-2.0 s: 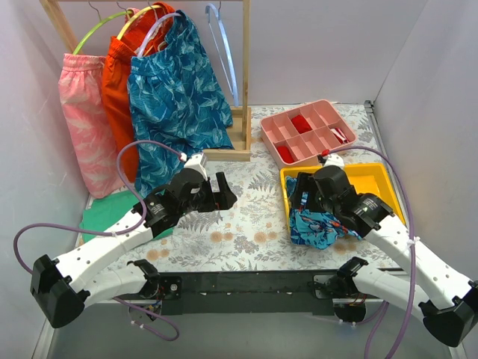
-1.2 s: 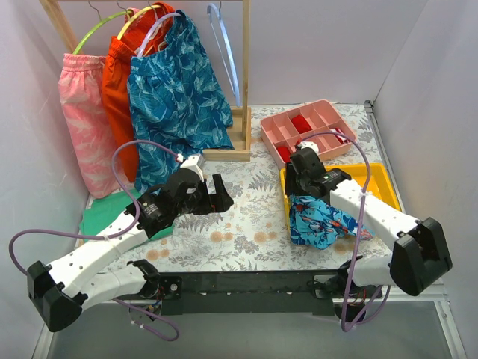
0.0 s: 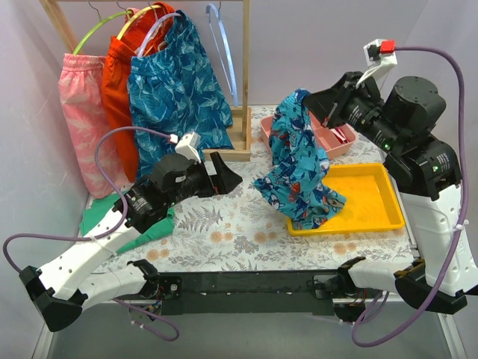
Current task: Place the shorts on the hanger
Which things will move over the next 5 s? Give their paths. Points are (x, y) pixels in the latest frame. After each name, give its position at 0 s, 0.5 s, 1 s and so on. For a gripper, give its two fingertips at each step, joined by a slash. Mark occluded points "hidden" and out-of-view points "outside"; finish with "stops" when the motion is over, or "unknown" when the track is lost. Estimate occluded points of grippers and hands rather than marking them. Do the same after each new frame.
turquoise shark-print shorts: (299, 165) (277, 155) (269, 155) (269, 156) (269, 157) (269, 158) (270, 159) (271, 159) (268, 157) (236, 146) (237, 188)
robot's left gripper: (218, 181)/(241, 178) (223, 174)/(241, 174) (233, 189)/(246, 185) (226, 189)/(235, 179) (231, 188)/(239, 176) (234, 195)/(241, 185) (238, 197)/(246, 187) (249, 187)/(250, 187) (219, 148)/(220, 147) (189, 80)/(190, 79) (202, 210)/(204, 209)
robot's right gripper: (303, 97)/(303, 97) (266, 79)/(266, 79) (263, 84)/(263, 84) (264, 84)/(264, 84) (264, 88)/(264, 88) (263, 90)/(263, 90) (264, 90)/(264, 90) (267, 90)/(267, 90) (287, 89)/(287, 89) (311, 75)/(311, 75) (298, 204)/(301, 204)

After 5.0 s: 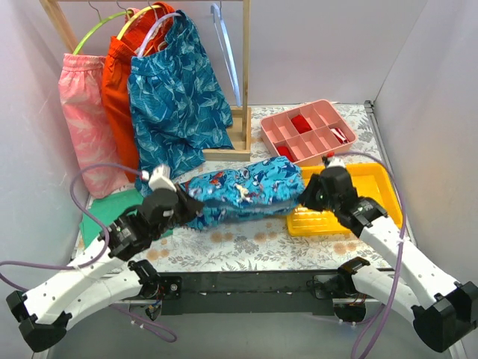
turquoise shark-print shorts: (238, 191) (232, 205) stops
light blue hanger: (226, 51) (224, 51) (226, 51) (226, 51) (225, 51) (220, 48) (217, 43) (214, 38) (211, 41) (207, 51) (203, 86)
robot's left gripper: (202, 203)/(204, 202) (199, 231)/(213, 221) (198, 194)/(219, 186) (213, 84)/(239, 77) (224, 58)/(250, 56) (227, 68)/(235, 67) (223, 65)/(227, 65) (216, 60)/(220, 59) (215, 63)/(219, 63) (209, 74)/(213, 74) (201, 118)/(205, 118)
robot's right gripper: (299, 197)/(300, 198) (294, 206)/(309, 209) (291, 190)/(310, 192) (286, 177)/(305, 178) (287, 185)/(305, 186) (286, 188)/(304, 188) (286, 189)/(304, 189) (286, 189)/(304, 190) (286, 191)/(304, 191) (287, 192)/(306, 192) (284, 199)/(303, 196)

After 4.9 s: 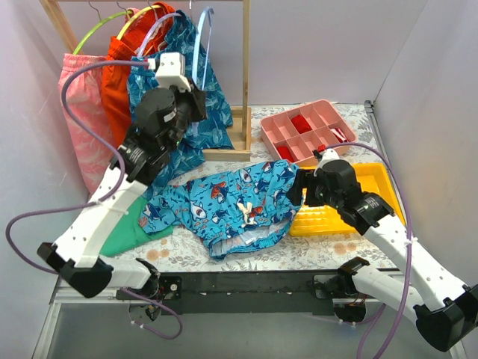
turquoise shark-print shorts: (232, 206) (232, 206) (232, 206) (232, 206) (232, 206) (232, 206) (230, 206) (228, 203) (229, 195) (229, 196) (230, 199)
light blue hanger: (199, 65) (215, 146) (222, 196) (220, 210) (220, 224) (222, 230) (224, 220) (228, 202) (234, 185) (242, 189) (250, 197)
robot's left gripper: (201, 92)/(205, 91) (202, 177)/(205, 178) (201, 217)/(203, 218) (196, 229)/(198, 231) (198, 241)/(200, 242) (200, 246)/(202, 248) (205, 237)/(208, 239) (206, 224)/(208, 226) (219, 210)/(221, 212) (231, 209)/(233, 211) (239, 217)/(241, 219)
robot's right gripper: (287, 194)/(306, 193) (282, 215)/(300, 210) (292, 218)/(302, 215) (289, 221)/(301, 216) (287, 224)/(300, 218) (295, 219)/(295, 219) (284, 208)/(284, 208) (268, 183)/(268, 183) (256, 162)/(256, 162) (249, 180)/(252, 179) (266, 204)/(290, 203)

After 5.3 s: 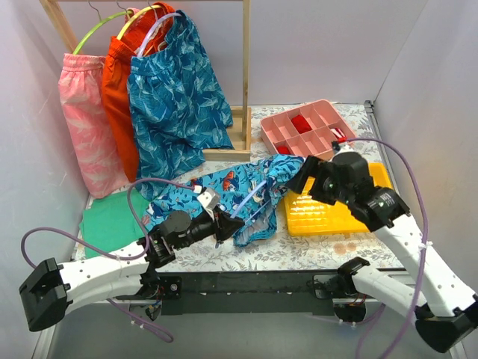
turquoise shark-print shorts: (232, 199) (234, 202) (238, 201) (242, 200) (242, 200) (243, 199) (246, 197) (249, 194) (253, 182) (256, 179) (257, 194)
light blue hanger: (254, 200) (266, 210) (276, 216) (276, 224) (276, 227) (276, 225) (274, 215) (272, 205) (271, 187) (270, 181) (269, 195)
robot's left gripper: (243, 220)/(245, 222) (252, 229)/(254, 231) (259, 233)/(261, 236) (254, 224)/(267, 238) (231, 242)/(244, 246) (228, 241)/(237, 243) (223, 245)/(224, 245) (224, 238)/(225, 238) (243, 220)/(244, 220) (252, 192)/(253, 192) (238, 209)/(247, 212)
robot's right gripper: (287, 183)/(308, 191) (294, 178)/(307, 194) (296, 192)/(304, 202) (300, 199)/(300, 199) (300, 198)/(300, 198) (299, 197)/(299, 197) (301, 187)/(301, 188) (304, 176)/(305, 177) (297, 163)/(297, 163) (289, 154)/(290, 155) (278, 184)/(278, 184)

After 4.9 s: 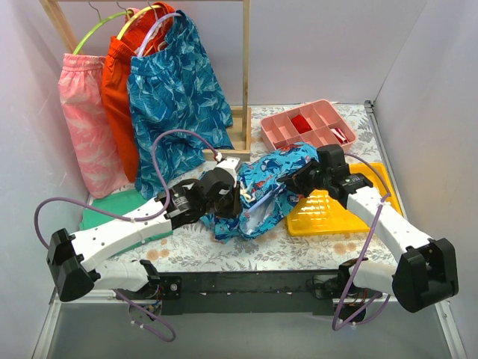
turquoise shark-print shorts: (258, 194) (256, 195) (253, 196) (250, 197) (248, 198) (245, 202) (245, 203) (225, 204) (215, 197) (208, 188) (196, 181)
light blue hanger: (270, 195) (267, 195) (265, 197) (264, 199) (263, 199) (254, 196) (246, 183) (231, 165) (222, 156) (212, 149) (185, 137)
robot's left gripper: (238, 208)/(242, 209) (255, 212)/(261, 214) (232, 210)/(249, 216) (217, 224)/(238, 234) (227, 221)/(240, 229) (234, 224)/(236, 226) (221, 209)/(224, 211) (204, 196)/(207, 199) (195, 188)/(198, 191) (187, 188)/(191, 190) (159, 175)/(162, 177)
robot's right gripper: (279, 182)/(279, 182) (275, 183)/(275, 184) (275, 183)/(275, 184) (275, 184)/(275, 185) (274, 185)/(275, 186) (269, 167)/(277, 177) (271, 145)/(284, 144) (244, 168)/(258, 155) (241, 143)/(241, 143) (243, 124)/(251, 122) (247, 135)/(269, 129)

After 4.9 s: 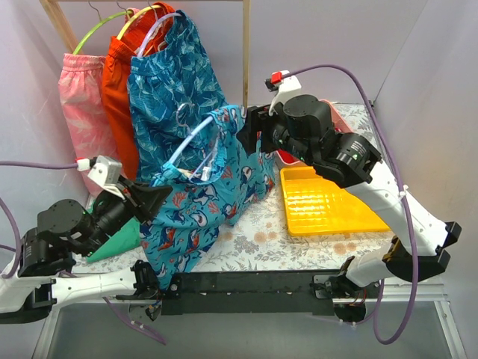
turquoise shark-print shorts: (203, 187) (174, 165) (179, 156) (217, 155) (218, 134) (201, 140) (192, 143) (200, 117) (202, 97) stops
light blue hanger: (195, 146) (157, 109) (185, 96) (219, 90) (209, 65) (188, 77) (178, 72) (190, 51) (190, 27) (198, 34) (196, 33)
robot's left gripper: (169, 183)/(173, 185) (141, 153)/(145, 154) (174, 143)/(179, 144) (203, 121)/(207, 122) (185, 96)/(189, 97) (162, 112)/(166, 113) (156, 104)/(160, 105) (173, 75)/(178, 76) (168, 55)/(173, 56) (172, 58)/(188, 61) (174, 58)/(205, 64)
robot's right gripper: (238, 134)/(260, 127) (262, 146)/(282, 144) (258, 153)/(276, 151) (259, 157)/(276, 156) (260, 160)/(276, 158) (260, 160)/(276, 159) (259, 161)/(274, 159) (256, 162)/(271, 160) (250, 159)/(265, 157) (249, 159)/(264, 157) (253, 162)/(268, 160)

